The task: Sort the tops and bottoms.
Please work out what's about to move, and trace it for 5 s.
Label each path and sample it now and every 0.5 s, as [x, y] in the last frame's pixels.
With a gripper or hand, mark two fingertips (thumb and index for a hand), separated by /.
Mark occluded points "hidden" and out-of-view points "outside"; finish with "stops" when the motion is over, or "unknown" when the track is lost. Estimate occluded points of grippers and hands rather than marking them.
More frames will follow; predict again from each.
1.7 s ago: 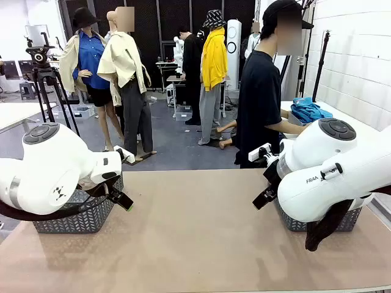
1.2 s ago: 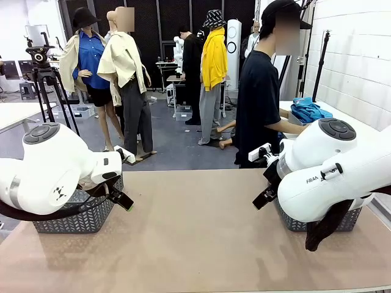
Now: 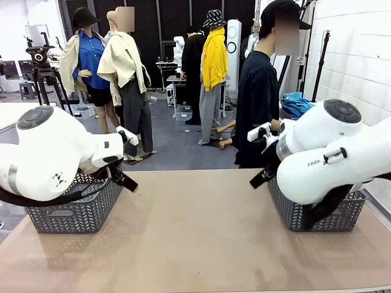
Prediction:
white perforated plastic basket: [296, 118] [295, 118] [294, 117] [292, 116] [282, 116] [259, 119] [231, 124] [212, 134] [201, 146] [196, 157] [194, 166]
bright blue garment: [299, 107] [299, 107] [298, 107] [295, 107] [281, 107] [255, 110] [227, 113] [213, 121] [205, 130] [198, 142] [195, 156]
dark navy garment: hidden hidden hidden hidden [285, 112] [260, 115] [230, 120] [212, 129] [202, 140] [197, 154] [194, 167]
green shorts: hidden hidden hidden hidden hidden hidden [230, 128] [211, 139] [201, 151] [195, 164] hidden
hand on the left: [292, 120]/[299, 125] [292, 118]/[300, 125] [292, 117]/[300, 125] [288, 115]/[297, 124] [265, 114]/[271, 124] [233, 115]/[239, 127] [201, 119]/[205, 129] [180, 122]/[182, 133] [169, 131]/[170, 143] [160, 140]/[161, 153] [159, 146]/[156, 159]
hand on the right: outside outside outside [278, 105]/[284, 109] outside outside outside [245, 129]/[240, 137] [239, 140]/[232, 150] [234, 145]/[231, 156] [232, 144]/[230, 157]
robot's left gripper: [135, 188]/[116, 176] [71, 142]/[49, 129] [3, 161]/outside [9, 178]/outside stops
robot's right gripper: [273, 171]/[253, 184] [348, 124]/[322, 133] outside outside stops

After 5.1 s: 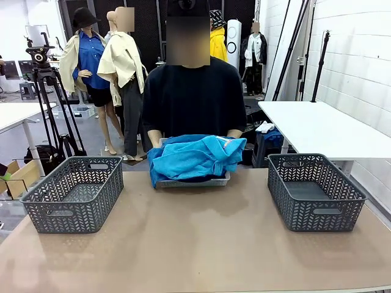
white perforated plastic basket: [194, 166] [190, 169] [190, 184] [192, 170] [194, 135] [197, 127] [199, 139] [195, 145] [212, 142] [244, 129] [275, 117]
bright blue garment: [195, 159] [197, 209] [195, 214] stops
dark navy garment: [194, 168] [191, 179] [192, 188] [194, 193] stops
green shorts: hidden [195, 167] [192, 183] [190, 187] [191, 179] stops
hand on the left: [159, 146]/[155, 159] [154, 147]/[147, 158] [157, 167]/[148, 176] [157, 160]/[153, 169] [156, 122]/[161, 135] [162, 109]/[159, 121] [166, 121]/[162, 131] [162, 127]/[159, 137] [175, 126]/[177, 140] [222, 116]/[231, 127] [266, 110]/[280, 117]
hand on the right: [232, 145]/[231, 157] [232, 151]/[234, 165] [226, 166]/[235, 178] [227, 153]/[233, 166] [233, 117]/[229, 133] [227, 109]/[233, 120] [227, 121]/[232, 131] [224, 127]/[229, 136] [230, 121]/[240, 131] [245, 110]/[258, 118] [260, 102]/[275, 108]

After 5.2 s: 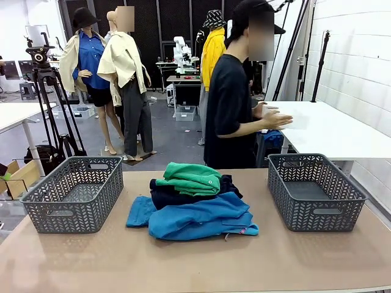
white perforated plastic basket: [286, 117] [306, 119] [313, 120] stops
hand on the left: [279, 112]/[293, 117] [304, 114]/[318, 120] [315, 118]/[326, 125] [317, 121]/[325, 128] [274, 143]/[273, 149] [218, 159]/[215, 164] [199, 162]/[195, 167] [187, 166]/[184, 172] [178, 170]/[175, 176] [170, 172]/[167, 178] [166, 173]/[164, 179]
hand on the right: [265, 103]/[279, 108] [285, 105]/[297, 109] [295, 106]/[305, 108] [300, 108]/[305, 103] [282, 121]/[281, 124] [265, 147]/[267, 153] [251, 157]/[253, 162] [241, 167]/[244, 172] [242, 169]/[244, 175] [237, 171]/[240, 178] [233, 172]/[236, 178]
robot's left gripper: [7, 179]/outside [7, 179]/outside [7, 179]/outside [7, 179]/outside [7, 179]/outside [7, 179]/outside [7, 179]/outside [7, 179]/outside [7, 179]/outside [10, 173]/outside [57, 129]/[43, 121]

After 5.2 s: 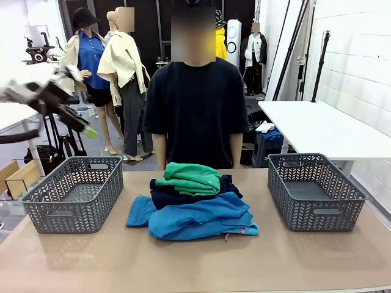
green shorts: [191, 179] [191, 179] [191, 179] [191, 179] [191, 179] [191, 178] [191, 180] [192, 181] [192, 181] [188, 173] [177, 146]
robot's left gripper: [91, 135]/[84, 125] [147, 163]/[145, 151] [145, 162]/[143, 150] [163, 170]/[161, 158] [176, 179]/[176, 168] [177, 173]/[176, 161] [181, 184]/[181, 171] [182, 188]/[182, 178] [183, 185]/[183, 181] [179, 171]/[179, 170] [170, 121]/[170, 120]

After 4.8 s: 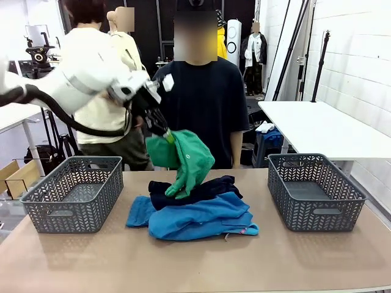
green shorts: [182, 161] [169, 123] [167, 103] [169, 100] [169, 101] [174, 100] [201, 94] [241, 95] [300, 122] [288, 122] [304, 142]
hand on the left: [167, 173]/[164, 179] [168, 173]/[165, 179] [168, 173]/[166, 179] [168, 173]/[165, 179] [167, 173]/[165, 179] [163, 173]/[161, 179] [157, 173]/[154, 179] [159, 173]/[156, 179] [166, 173]/[164, 179] stops
hand on the right: [232, 172]/[235, 178] [233, 172]/[235, 178] [231, 171]/[233, 177] [247, 139]/[253, 144] [281, 130]/[290, 140] [292, 137]/[303, 150] [288, 136]/[301, 150] [287, 136]/[298, 150] outside outside outside
robot's left gripper: [173, 141]/[173, 141] [160, 82]/[160, 81] [159, 54]/[159, 54] [160, 55]/[160, 55] [160, 56]/[160, 55] [160, 56]/[160, 55] [199, 43]/[199, 42] [236, 48]/[236, 48] [295, 83]/[295, 82] [297, 79]/[296, 78] [297, 102]/[296, 101]

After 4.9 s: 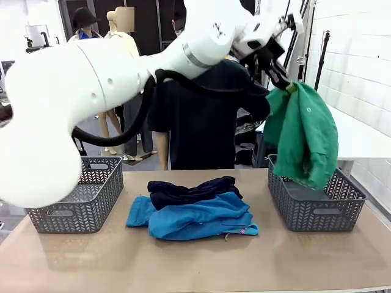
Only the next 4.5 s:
green shorts: [302, 135] [315, 169] [314, 186] [316, 190] [315, 187] [315, 186] stops
hand on the right: outside [293, 134]/[304, 147] [294, 133]/[304, 146] [294, 133]/[305, 146] [294, 133]/[305, 146] [294, 133]/[305, 146] [294, 132]/[304, 145] [283, 139]/[291, 151] [264, 151]/[270, 161] [245, 163]/[249, 170]
robot's left gripper: [296, 93]/[295, 92] [321, 139]/[320, 138] [321, 176]/[321, 176] [319, 196]/[319, 196] [315, 196]/[314, 189] [309, 190]/[306, 175] [294, 166]/[291, 150] [235, 109]/[228, 94] [182, 93]/[167, 81] [136, 95]/[116, 84]

